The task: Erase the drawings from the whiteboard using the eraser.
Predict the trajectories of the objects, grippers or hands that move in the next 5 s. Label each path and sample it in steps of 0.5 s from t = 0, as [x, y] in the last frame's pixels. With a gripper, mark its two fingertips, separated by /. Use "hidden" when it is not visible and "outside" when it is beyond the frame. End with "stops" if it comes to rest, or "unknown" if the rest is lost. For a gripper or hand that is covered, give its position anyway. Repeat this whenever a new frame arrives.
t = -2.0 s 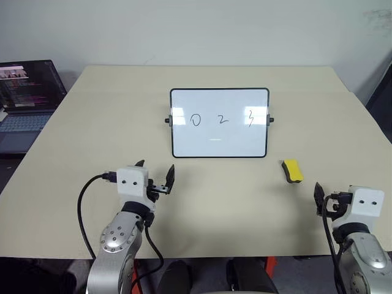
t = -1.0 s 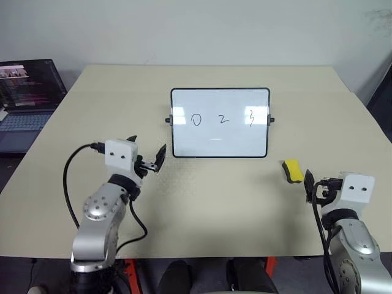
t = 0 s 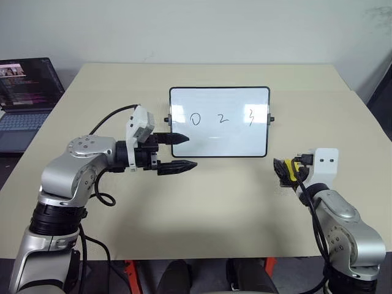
yellow and black eraser: [293, 171] [293, 171] [293, 171] [293, 171] [293, 171] [295, 170] [294, 168] [291, 159] [280, 127] [242, 96] [211, 83]
left gripper: [190, 139]/[198, 164] [189, 137]/[197, 163] [189, 136]/[197, 162] [190, 137]/[197, 163] [190, 137]/[197, 163] [190, 135]/[197, 162] [189, 135]/[196, 162] [170, 117]/[183, 142] [153, 126]/[173, 144] [163, 128]/[184, 145] [165, 132]/[186, 148]
right gripper: [274, 158]/[303, 159] [275, 165]/[303, 165] [275, 170]/[303, 169] [277, 166]/[303, 166] [282, 164]/[307, 165] [285, 163]/[300, 164] [284, 161]/[300, 163] [281, 152]/[296, 153] [271, 120]/[286, 121] [232, 92]/[247, 90] [202, 82]/[217, 78]

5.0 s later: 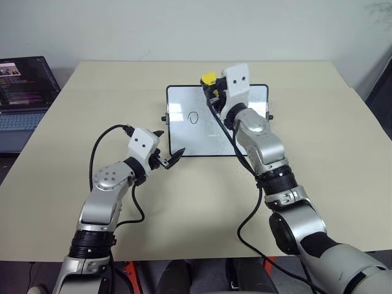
yellow and black eraser: [211, 83] [201, 91] [198, 95] [191, 97] [192, 94] [199, 94] [197, 99] [195, 99] [197, 92] [198, 84] [205, 99]
left gripper: [165, 132]/[186, 148] [165, 132]/[186, 147] [164, 135]/[186, 151] [163, 137]/[184, 152] [164, 133]/[186, 148] [164, 130]/[186, 146] [164, 118]/[187, 135] [161, 117]/[185, 134] [161, 116]/[185, 133] [160, 114]/[185, 131] [160, 113]/[186, 129]
right gripper: [202, 82]/[217, 78] [192, 91]/[206, 86] [188, 96]/[203, 90] [183, 99]/[197, 92] [184, 96]/[198, 89] [191, 96]/[205, 89] [190, 102]/[202, 94] [188, 103]/[201, 94] [190, 96]/[203, 87] [192, 89]/[206, 80] [197, 103]/[211, 95]

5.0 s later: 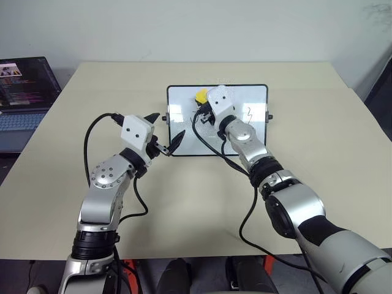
yellow and black eraser: [205, 99] [198, 113] [195, 126] [203, 118] [205, 106] [199, 119] [196, 132] [203, 120] [204, 109] [199, 117] [201, 126]
right gripper: [197, 103]/[211, 95] [192, 116]/[205, 108] [189, 129]/[202, 121] [197, 121]/[209, 113] [198, 110]/[211, 102] [194, 123]/[206, 115] [190, 135]/[202, 127] [197, 123]/[209, 115] [197, 112]/[210, 105] [193, 120]/[205, 113] [195, 129]/[207, 122]

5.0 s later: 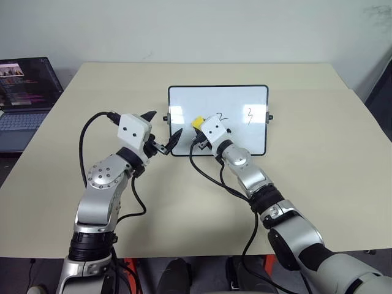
yellow and black eraser: [201, 126] [223, 127] [229, 130] [230, 125] [233, 101] [226, 102] [225, 109] [227, 120] [230, 130] [228, 118] [224, 118]
left gripper: [157, 111]/[183, 128] [162, 111]/[187, 128] [168, 114]/[192, 132] [169, 114]/[193, 132] [170, 113]/[194, 132] [171, 115]/[195, 133] [172, 115]/[196, 134] [175, 116]/[198, 135] [178, 117]/[200, 136] stops
right gripper: [195, 129]/[207, 122] [215, 130]/[229, 123] [221, 132]/[236, 126] [222, 127]/[236, 121] [225, 103]/[239, 97] [219, 105]/[232, 98] [218, 112]/[231, 105] [220, 123]/[233, 115] [222, 133]/[236, 126] [220, 121]/[234, 113] [217, 121]/[231, 114]

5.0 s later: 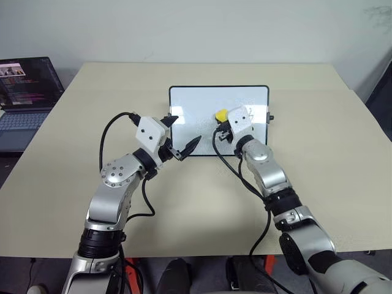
yellow and black eraser: [224, 118] [230, 129] [235, 134] [242, 136] [247, 135] [251, 134] [255, 134] [257, 108] [251, 106] [249, 118] [252, 128]
left gripper: [179, 116]/[202, 135] [179, 116]/[202, 135] [181, 117]/[203, 135] [192, 134]/[213, 152] [196, 138]/[215, 157] [196, 135]/[215, 154] [195, 134]/[215, 153] [195, 134]/[215, 153] stops
right gripper: [217, 121]/[231, 114] [222, 131]/[236, 124] [228, 137]/[241, 129] [234, 137]/[248, 131] [239, 136]/[253, 131] [243, 135]/[257, 130] [247, 134]/[261, 129] [248, 109]/[263, 104] [244, 108]/[258, 102] [242, 119]/[256, 114] [245, 129]/[259, 124]

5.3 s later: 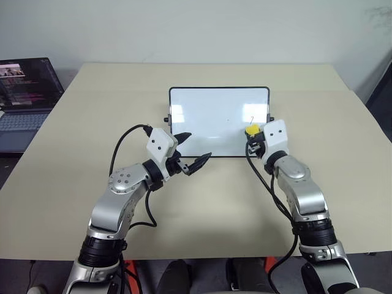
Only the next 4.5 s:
yellow and black eraser: [254, 134] [257, 114] [256, 122] [256, 134] [257, 134] [262, 135] [278, 140] [291, 156] [288, 160] [286, 160]
left gripper: [192, 134]/[212, 153] [192, 134]/[212, 153] [193, 134]/[213, 153] [192, 134]/[212, 154] [190, 135]/[210, 153] [195, 142]/[213, 162] [206, 157]/[221, 181] [208, 159]/[221, 185] stops
right gripper: [246, 135]/[261, 130] [248, 114]/[263, 110] [248, 123]/[263, 118] [249, 134]/[263, 130] [249, 133]/[264, 129] [253, 134]/[269, 130] [269, 139]/[284, 136] [282, 155]/[297, 152] [280, 159]/[295, 157] [276, 159]/[296, 157]

